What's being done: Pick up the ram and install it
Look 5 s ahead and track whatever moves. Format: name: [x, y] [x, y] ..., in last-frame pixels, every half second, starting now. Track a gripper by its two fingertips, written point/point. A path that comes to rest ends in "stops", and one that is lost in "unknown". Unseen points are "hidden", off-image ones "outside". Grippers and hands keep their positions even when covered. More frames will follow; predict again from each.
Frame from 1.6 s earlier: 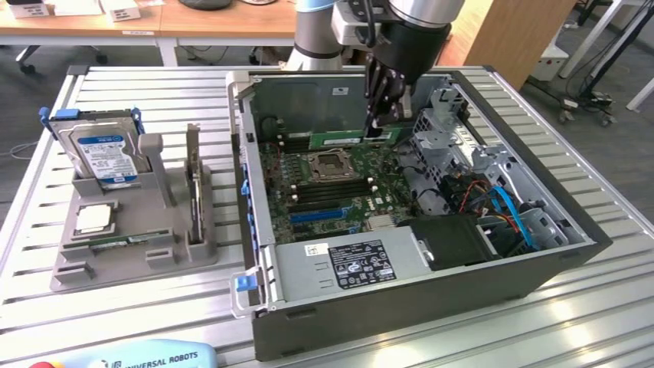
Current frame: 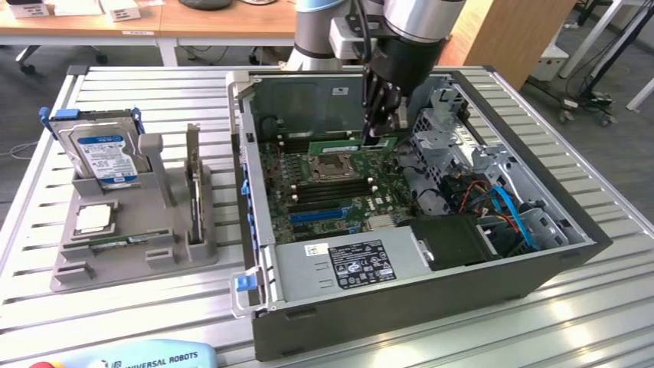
green RAM stick: [352, 146] [351, 149] [351, 151] [350, 153] [349, 155] [349, 157] [349, 158] [349, 160] [349, 162] stops
gripper: [368, 142]/[368, 142] [367, 144]/[367, 145] [366, 146]/[367, 147] [366, 148]/[366, 149] [365, 150]/[365, 151] [364, 152]/[365, 153] [364, 154]/[364, 155] [363, 156]/[363, 157] [363, 157]/[363, 158] stops

